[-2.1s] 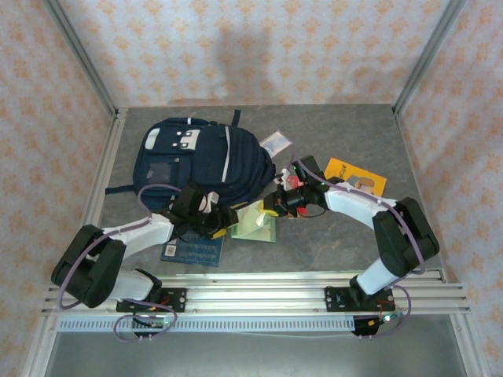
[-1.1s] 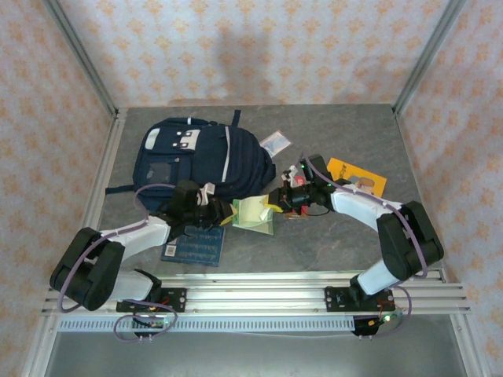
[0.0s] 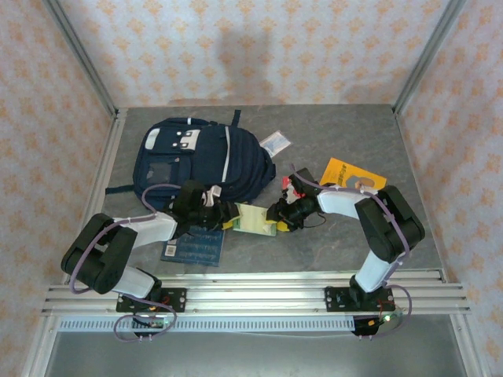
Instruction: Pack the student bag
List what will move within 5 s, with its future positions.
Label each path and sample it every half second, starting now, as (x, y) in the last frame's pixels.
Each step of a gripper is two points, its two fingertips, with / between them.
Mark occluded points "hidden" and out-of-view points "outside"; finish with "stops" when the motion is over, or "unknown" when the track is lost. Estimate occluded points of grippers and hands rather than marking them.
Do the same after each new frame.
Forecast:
navy backpack: (201, 163) (201, 163) (201, 163) (201, 163) (201, 163) (201, 163) (201, 163) (201, 163) (201, 164) (206, 164) (213, 164)
light green notepad: (255, 220) (253, 211) (251, 201) (250, 194) (253, 194) (255, 193) (277, 197) (302, 205) (305, 208) (306, 196) (297, 180)
robot's left gripper: (237, 219)/(242, 214) (242, 212)/(243, 211) (233, 196)/(234, 195) (231, 194)/(232, 192) (231, 190)/(232, 189) (231, 191)/(232, 190) (215, 173)/(229, 166) (221, 153)/(242, 151) (234, 156)/(234, 156) (221, 137)/(221, 137) (206, 133)/(206, 133)
robot's right gripper: (266, 222)/(275, 227) (268, 218)/(281, 224) (267, 193)/(283, 204) (260, 185)/(272, 197) (261, 185)/(263, 188) (265, 185)/(266, 187) (292, 187)/(294, 188) (313, 201)/(316, 202) (314, 204)/(317, 206) (315, 194)/(318, 195) (314, 169)/(317, 170)

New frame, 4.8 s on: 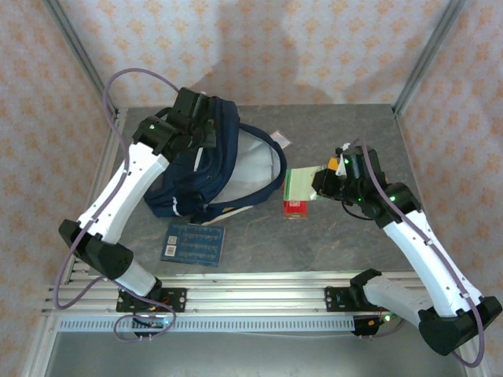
navy backpack: (212, 163) (214, 165) (215, 167) (216, 168) (214, 166) (207, 163) (191, 158) (182, 163) stops
light green notepad: (307, 184) (283, 175) (260, 167) (237, 163) hidden hidden hidden hidden hidden hidden hidden
red packet: (295, 197) (295, 197) (295, 197) (295, 197) (295, 197) (295, 197) (295, 197) (295, 197) (293, 199) (287, 222) (284, 237)
robot's left gripper: (205, 131)/(205, 131) (204, 137)/(204, 137) (209, 137)/(209, 137) (210, 137)/(210, 137) (209, 133)/(209, 133) (193, 126)/(193, 126) (179, 118)/(179, 118) (188, 131)/(199, 128) (207, 175)/(221, 174) (231, 212)/(243, 210) (259, 224)/(270, 222)
robot's right gripper: (316, 180)/(319, 181) (308, 157)/(311, 158) (278, 155)/(280, 156) (240, 158)/(242, 160) (209, 156)/(218, 163) (225, 143)/(246, 149) (271, 161)/(290, 165) (304, 179)/(304, 179) (296, 191)/(296, 191) (289, 217)/(289, 217) (291, 218)/(291, 218)

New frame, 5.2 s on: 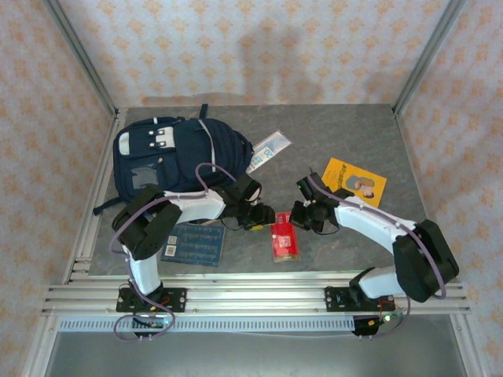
red packet: (284, 237) (284, 237) (285, 236) (286, 235) (277, 209) (259, 177) (239, 153) (234, 147) (248, 155) (268, 170) (294, 198)
robot's left gripper: (263, 225)/(274, 222) (264, 225)/(275, 222) (272, 223)/(281, 219) (287, 221)/(289, 220) (275, 202)/(275, 202) (237, 147)/(238, 147) (224, 142)/(224, 141) (219, 137)/(219, 137) (221, 135)/(222, 133) (210, 140)/(225, 129) (207, 137)/(225, 131)
robot's right gripper: (294, 223)/(295, 223) (297, 231)/(297, 231) (297, 231)/(297, 231) (297, 231)/(297, 231) (303, 217)/(305, 217) (287, 160)/(301, 172) (261, 136)/(264, 149) (253, 132)/(251, 144) (251, 138)/(251, 139) (286, 164)/(287, 165) (305, 189)/(305, 190)

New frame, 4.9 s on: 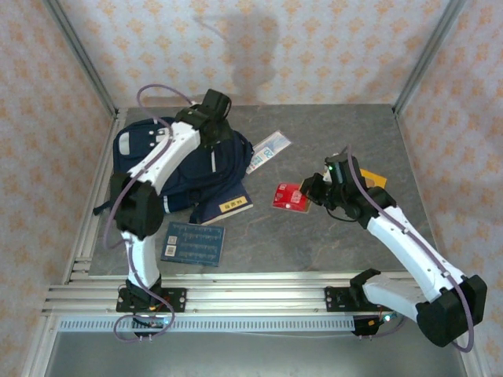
navy backpack: (180, 161) (180, 161) (180, 161) (196, 164) (209, 167) (217, 168) (222, 168) (220, 167) (205, 162) (191, 158) (171, 159)
red packet: (292, 197) (299, 203) (304, 203) (292, 186) (277, 171) (252, 163) (229, 167) (221, 180) hidden hidden hidden
robot's left gripper: (204, 140)/(223, 134) (208, 144)/(219, 141) (214, 141)/(214, 141) (198, 119)/(198, 119) (208, 127)/(208, 127) (211, 127)/(211, 127) (214, 126)/(214, 126) (213, 124)/(213, 124) (207, 120)/(207, 120) (173, 116)/(173, 116) (175, 114)/(175, 114)
robot's right gripper: (302, 187)/(303, 188) (309, 193)/(310, 194) (313, 194)/(314, 194) (305, 172)/(306, 172) (285, 160)/(285, 161) (259, 154)/(260, 154) (233, 159)/(233, 159) (214, 170)/(215, 171) (199, 164)/(215, 168) (240, 146)/(259, 150) (283, 168)/(303, 171)

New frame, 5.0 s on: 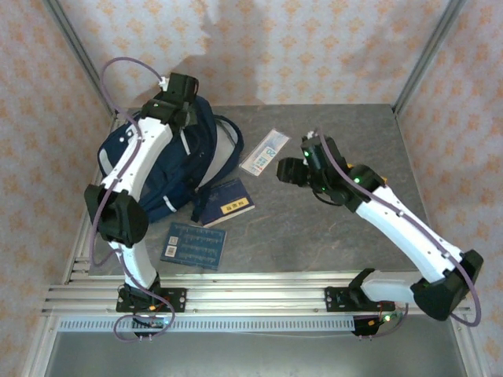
clear plastic ruler set pouch: (264, 152) (264, 152) (265, 153) (266, 154) (269, 162) (276, 190) (281, 214) (279, 213) (275, 213) stops
robot's left gripper: (175, 113)/(175, 113) (185, 117)/(197, 114) (247, 124)/(258, 123) (249, 148)/(262, 146) (256, 159)/(268, 159) (274, 202)/(286, 203) (272, 215)/(284, 214) (265, 210)/(275, 208) (264, 212)/(272, 209) (265, 212)/(269, 211) (266, 212)/(266, 212)
robot's right gripper: (282, 167)/(302, 170) (299, 184)/(320, 186) (303, 183)/(324, 186) (313, 191)/(334, 194) (314, 192)/(335, 196) (317, 194)/(336, 199) (307, 203)/(323, 210) (284, 202)/(296, 207) (281, 205)/(289, 210) (276, 209)/(283, 215) (279, 211)/(284, 216)

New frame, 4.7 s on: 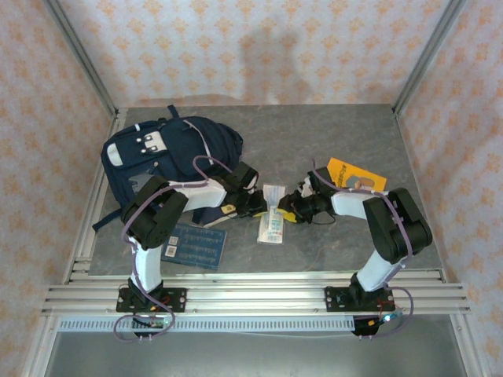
clear plastic ruler set pouch: (272, 214) (273, 210) (273, 206) (273, 201) (273, 197) (282, 178) (293, 156) (305, 134) (294, 141) (264, 163) (260, 194)
robot's left gripper: (265, 212)/(266, 212) (266, 211)/(266, 211) (267, 201)/(267, 201) (267, 193)/(267, 193) (265, 192)/(265, 192) (241, 174)/(254, 165) (249, 168)/(259, 152) (269, 158)/(277, 145) (277, 139)/(278, 139) (245, 159)/(245, 159) (239, 188)/(239, 188)
robot's right gripper: (277, 209)/(283, 215) (280, 210)/(287, 215) (286, 188)/(304, 199) (278, 175)/(284, 187) (281, 172)/(281, 173) (312, 147)/(313, 148) (334, 132)/(334, 133) (330, 125)/(330, 126) (321, 128)/(320, 135) (307, 158)/(320, 166) (286, 178)/(290, 185)

